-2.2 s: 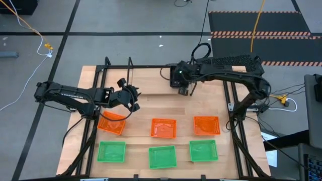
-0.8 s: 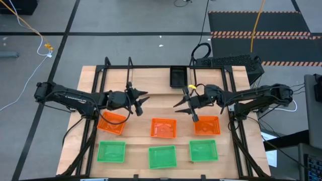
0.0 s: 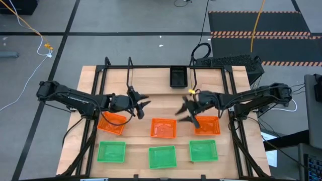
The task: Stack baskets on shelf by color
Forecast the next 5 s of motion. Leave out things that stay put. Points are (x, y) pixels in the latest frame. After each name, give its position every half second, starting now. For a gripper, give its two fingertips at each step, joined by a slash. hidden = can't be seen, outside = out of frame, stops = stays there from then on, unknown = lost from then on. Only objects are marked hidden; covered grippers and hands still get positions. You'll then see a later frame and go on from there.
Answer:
green plastic basket: (203, 150) (203, 150) (203, 150) (203, 150) (202, 149) (198, 149) (180, 139) (159, 95) (161, 81) (162, 74) (161, 77)
robot's left gripper: (149, 97)/(150, 102) (153, 114)/(155, 118) (149, 125)/(150, 130) (148, 125)/(149, 130) (147, 125)/(149, 130) (147, 124)/(149, 129) (148, 126)/(149, 130) (145, 119)/(147, 124) (143, 109)/(145, 113) (143, 101)/(145, 105) (143, 101)/(145, 105)
robot's right gripper: (177, 122)/(175, 116) (191, 140)/(188, 134) (204, 165)/(201, 159) (217, 158)/(212, 153) (219, 151)/(214, 148) (210, 164)/(210, 163) (186, 151)/(186, 150) (158, 98)/(158, 98) (155, 81)/(155, 81) (158, 86)/(158, 86) (157, 87)/(157, 87)

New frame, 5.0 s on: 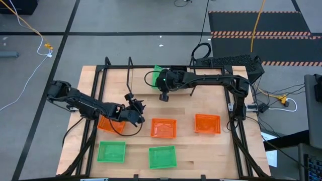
green plastic basket: (163, 157) (163, 157) (163, 157) (163, 157) (162, 157) (161, 158) (160, 159) (160, 159) (161, 157) (167, 159) (164, 139)
robot's left gripper: (143, 101)/(145, 105) (144, 101)/(145, 105) (144, 101)/(145, 105) (144, 102)/(146, 106) (146, 103)/(148, 107) (152, 112)/(154, 116) (150, 112)/(151, 116) stops
robot's right gripper: (157, 87)/(157, 87) (158, 86)/(158, 85) (156, 86)/(156, 84) (164, 87)/(164, 85) (183, 120)/(182, 118) (180, 148)/(178, 147) (174, 151)/(171, 150) (172, 152)/(170, 152) (170, 153)/(169, 152) (179, 161)/(179, 161) (171, 145)/(171, 145)

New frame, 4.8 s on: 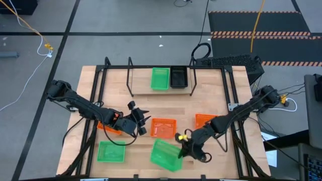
green plastic basket: (167, 155) (159, 115) (159, 87) (159, 67) (159, 75) (160, 74) (161, 75) stops
robot's left gripper: (149, 111)/(151, 116) (145, 106)/(147, 111) (132, 88)/(135, 92) (130, 84)/(133, 88) stops
robot's right gripper: (178, 158)/(178, 158) (166, 127)/(166, 127) (164, 85)/(164, 85) (160, 80)/(160, 80) (162, 86)/(162, 86) (162, 84)/(162, 84) (163, 84)/(163, 83) (163, 86)/(163, 84) (162, 84)/(162, 82) (159, 82)/(159, 80) (161, 84)/(162, 82)

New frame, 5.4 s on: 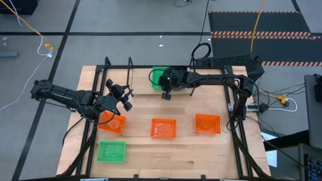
robot's left gripper: (130, 85)/(133, 89) (130, 86)/(133, 89) (122, 88)/(125, 91) stops
robot's right gripper: (159, 86)/(159, 85) (159, 90)/(159, 88) (141, 121)/(140, 116) (125, 144)/(121, 139) (126, 151)/(122, 147) (125, 153)/(121, 151) (123, 150)/(120, 147) (125, 148)/(124, 148) (129, 153)/(129, 153) (127, 149)/(125, 148) (126, 150)/(121, 148)

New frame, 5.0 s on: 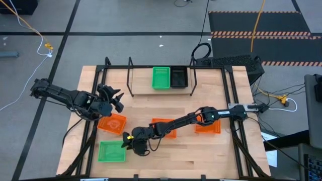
green plastic basket: (112, 151) (112, 150) (117, 151) (133, 132) (153, 86) (162, 67) (160, 74) (160, 77) stops
robot's left gripper: (120, 90)/(124, 93) (120, 89)/(124, 93) (120, 89)/(124, 93) (120, 91)/(123, 94) (121, 90)/(124, 94) (123, 88)/(126, 92) (125, 89)/(128, 93) (125, 89)/(128, 93) (125, 90)/(128, 93) (136, 98)/(139, 102) (144, 103)/(146, 107)
robot's right gripper: (126, 150)/(121, 148) (125, 148)/(122, 147) (126, 147)/(126, 147) (144, 145)/(144, 145) (165, 80)/(165, 80) (164, 76)/(164, 76) (163, 82)/(163, 82) (164, 84)/(164, 84) (168, 90)/(168, 86) (199, 121)/(197, 117) (222, 125)/(219, 122)

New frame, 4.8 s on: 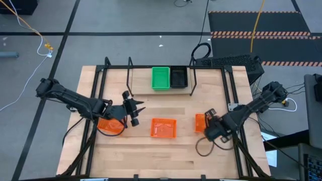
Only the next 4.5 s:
orange plastic basket: (208, 124) (207, 124) (205, 123) (196, 118) (173, 97) (150, 75) (140, 70) (140, 76) (140, 79) (140, 79)
orange plastic basket: (164, 128) (164, 128) (164, 128) (161, 128) (148, 128) (135, 129) (130, 129) stops
robot's left gripper: (144, 102)/(145, 107) (144, 103)/(146, 107) (144, 103)/(146, 107) (144, 101)/(145, 106) (138, 97)/(140, 101) (128, 92)/(130, 96) (122, 87)/(125, 91) (121, 85)/(124, 89) stops
robot's right gripper: (214, 126)/(212, 123) (224, 124)/(221, 121) (218, 124)/(215, 122) (197, 136)/(196, 136) (165, 105)/(165, 105) (139, 82)/(139, 82) (136, 84)/(136, 84) (138, 89)/(138, 89) (139, 90)/(139, 88) (136, 88)/(136, 86)

